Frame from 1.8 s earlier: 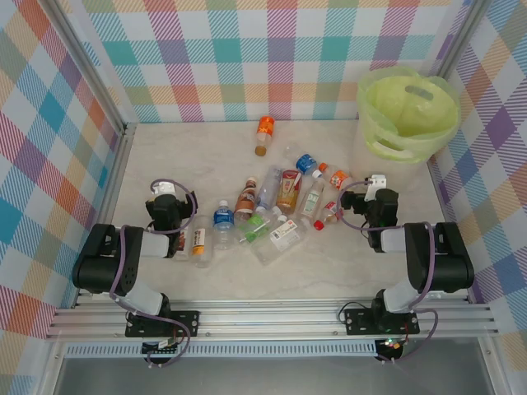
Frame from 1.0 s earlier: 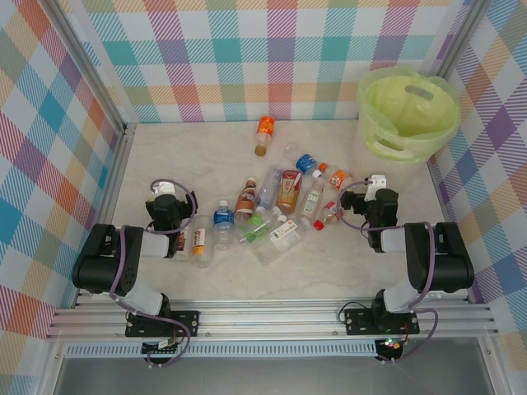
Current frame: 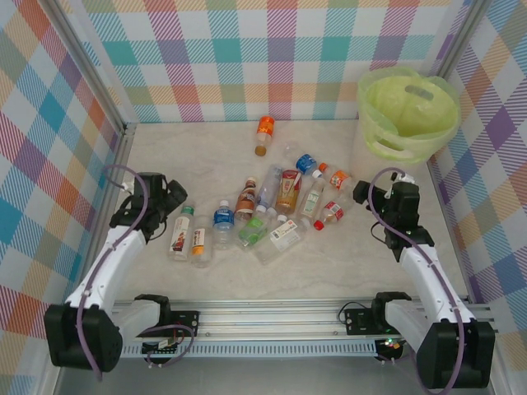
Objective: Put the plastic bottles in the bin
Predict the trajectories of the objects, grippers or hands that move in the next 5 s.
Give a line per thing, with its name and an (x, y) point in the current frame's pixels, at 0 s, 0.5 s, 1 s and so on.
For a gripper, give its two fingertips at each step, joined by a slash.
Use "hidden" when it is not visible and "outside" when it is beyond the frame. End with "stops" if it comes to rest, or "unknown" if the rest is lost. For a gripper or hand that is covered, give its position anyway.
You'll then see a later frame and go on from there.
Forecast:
clear bottle with green neck band: (182, 234) hidden hidden hidden (169, 193) (241, 168) (276, 170) (281, 173) (302, 156) hidden hidden
clear bottle with white and orange label: (202, 240) (205, 240) stops
water bottle with blue label: (223, 225) (227, 226) (231, 226) stops
robot's left gripper: (152, 210)/(176, 191) (167, 234)/(194, 221) (169, 245)/(190, 234) (171, 245)/(194, 236) (172, 228)/(187, 221) (242, 183)/(253, 185) (275, 185)/(283, 191) (278, 184)/(286, 191) (270, 182)/(285, 198) (202, 192)/(230, 193) (186, 226)/(212, 215)
robot's right gripper: (363, 185)/(389, 196) (354, 193)/(378, 207) (352, 190)/(375, 204) (349, 188)/(371, 201) (343, 182)/(364, 194) (308, 151)/(319, 159) (288, 134)/(299, 143) (285, 135)/(290, 139) (295, 135)/(302, 137) (392, 55)/(407, 58) (410, 69)/(424, 73)

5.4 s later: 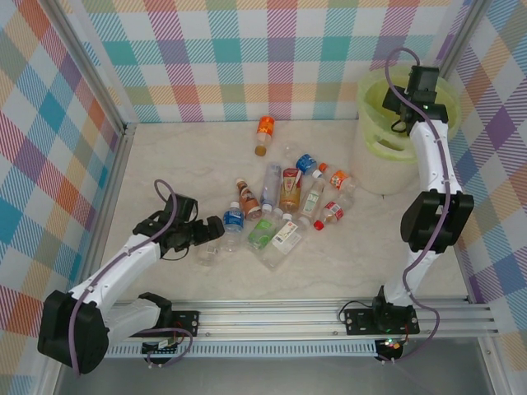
clear bottle with white and orange label: (209, 239) (209, 239) (206, 236) (202, 232) (211, 199) (265, 164) (283, 164) (284, 166) (286, 167) hidden hidden
robot's left gripper: (191, 239)/(218, 229) (196, 241)/(220, 234) (198, 256)/(219, 249) (196, 252)/(211, 247) (207, 218)/(221, 214) (269, 184)/(277, 186) (285, 184)/(289, 188) (285, 184)/(290, 188) (280, 179)/(291, 185) (228, 191)/(252, 188) (198, 208)/(222, 195)
robot's right gripper: (393, 96)/(414, 102) (384, 97)/(414, 109) (361, 121)/(384, 132) (337, 126)/(357, 133) (320, 137)/(338, 145) (286, 155)/(299, 163) (280, 148)/(291, 152) (280, 146)/(286, 148) (280, 146)/(288, 147) (320, 98)/(337, 96) (404, 60)/(426, 65)

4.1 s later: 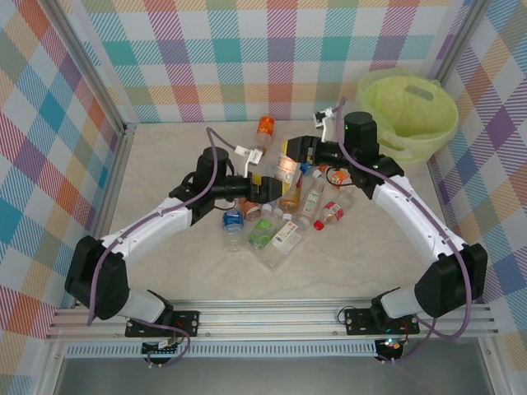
red-capped bottle with red label: (333, 211) (333, 211) (333, 211) (333, 211) (333, 211) (333, 211) (333, 211) (338, 212) (341, 207) (359, 179) (388, 139)
bin with green liner: (403, 128) (403, 128) (403, 128) (403, 128) (403, 128) (403, 128) (403, 128) (403, 128) (403, 128) (407, 126) (413, 124)
robot's left gripper: (272, 182)/(287, 187) (217, 195)/(241, 190) (197, 210)/(220, 197) (197, 218)/(220, 204) (201, 224)/(225, 210) (205, 224)/(228, 210) (205, 225)/(228, 211) (202, 226)/(225, 211) (203, 226)/(226, 211) (205, 220)/(227, 205) (208, 220)/(229, 205)
robot's right gripper: (283, 146)/(292, 147) (342, 82)/(362, 82) (407, 69)/(428, 75) (384, 101)/(403, 108) (384, 97)/(413, 109) (365, 139)/(390, 152) (333, 213)/(353, 233) (331, 204)/(349, 221) (338, 209)/(350, 219) (335, 155)/(350, 158) (368, 94)/(386, 98)

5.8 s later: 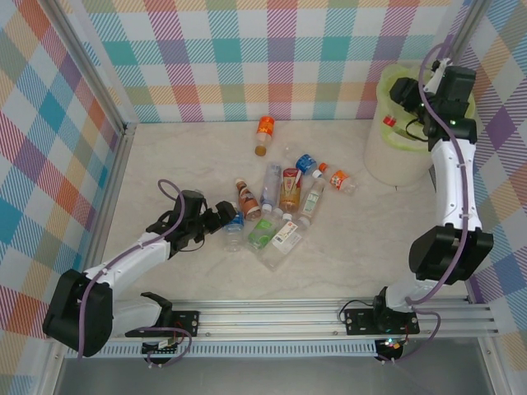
red-capped bottle with red label: (408, 100) (429, 104) hidden hidden hidden hidden hidden hidden hidden hidden hidden
water bottle with blue label: (233, 226) (233, 226) (233, 226) (233, 226) (233, 226) (239, 216) (257, 193) (266, 188) (268, 187) (298, 160) (359, 86)
brown coffee bottle: (248, 200) (248, 200) (248, 200) (248, 200) (248, 200) (245, 201) (238, 204) hidden hidden (236, 203) (243, 202)
robot's left gripper: (210, 226)/(231, 212) (210, 227)/(231, 212) (209, 234)/(233, 221) (217, 235)/(242, 227) (223, 239)/(241, 236) (223, 230)/(237, 229) (250, 201)/(261, 206) (262, 195)/(272, 201) (263, 193)/(275, 200) (235, 189)/(260, 196) (192, 211)/(216, 201)
robot's right gripper: (398, 86)/(413, 95) (425, 86)/(443, 97) (390, 99)/(407, 108) (395, 105)/(421, 119) (369, 140)/(391, 149) (333, 150)/(352, 158) (281, 167)/(295, 175) (271, 159)/(279, 162) (272, 161)/(276, 162) (303, 134)/(309, 135) (371, 64)/(382, 64)

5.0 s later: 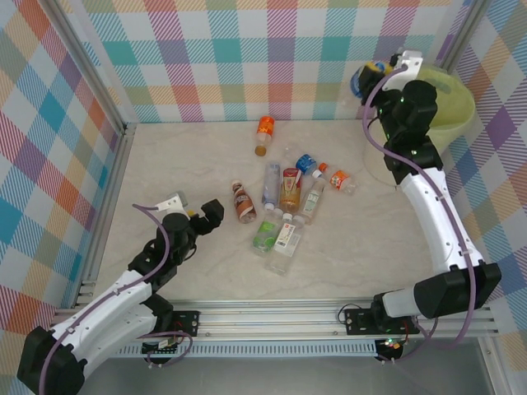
brown coffee bottle: (243, 202) (243, 202) (239, 203) (244, 202) (240, 203) (243, 202) hidden hidden (256, 184) (267, 184) (279, 184)
robot's left gripper: (192, 211)/(216, 201) (204, 220)/(227, 210) (213, 216)/(236, 205) (223, 213)/(247, 202) (228, 216)/(254, 205) (229, 215)/(253, 208) (231, 216)/(248, 213) (236, 217)/(251, 215) (252, 201)/(265, 202) (277, 197)/(285, 202) (279, 197)/(288, 202)
robot's right gripper: (370, 65)/(380, 66) (428, 60)/(439, 64) (428, 89)/(444, 94) (419, 96)/(453, 109) (384, 138)/(412, 151) (369, 159)/(393, 169) (357, 163)/(380, 171) (338, 164)/(358, 171) (304, 169)/(321, 180) (276, 165)/(289, 175) (282, 162)/(289, 166)

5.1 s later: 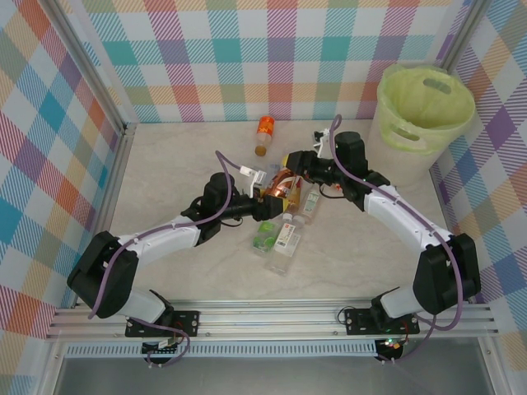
brown coffee bottle: (281, 184) (292, 182) (312, 170) (343, 137) hidden hidden hidden hidden hidden hidden hidden
robot's left gripper: (279, 197)/(288, 202) (277, 193)/(292, 203) (240, 182)/(263, 186) (220, 194)/(245, 190) (223, 197)/(247, 194) (225, 209)/(251, 204) (230, 221)/(258, 219) (251, 229)/(274, 237) (246, 235)/(266, 242) (245, 241)/(262, 248) (249, 237)/(263, 243)
robot's right gripper: (283, 162)/(288, 166) (286, 165)/(292, 168) (312, 148)/(321, 147) (372, 90)/(386, 89) (425, 67)/(437, 71) (411, 86)/(432, 94) (397, 101)/(430, 112) (373, 145)/(399, 155) (368, 149)/(392, 159) (367, 149)/(390, 159) (364, 149)/(386, 160)

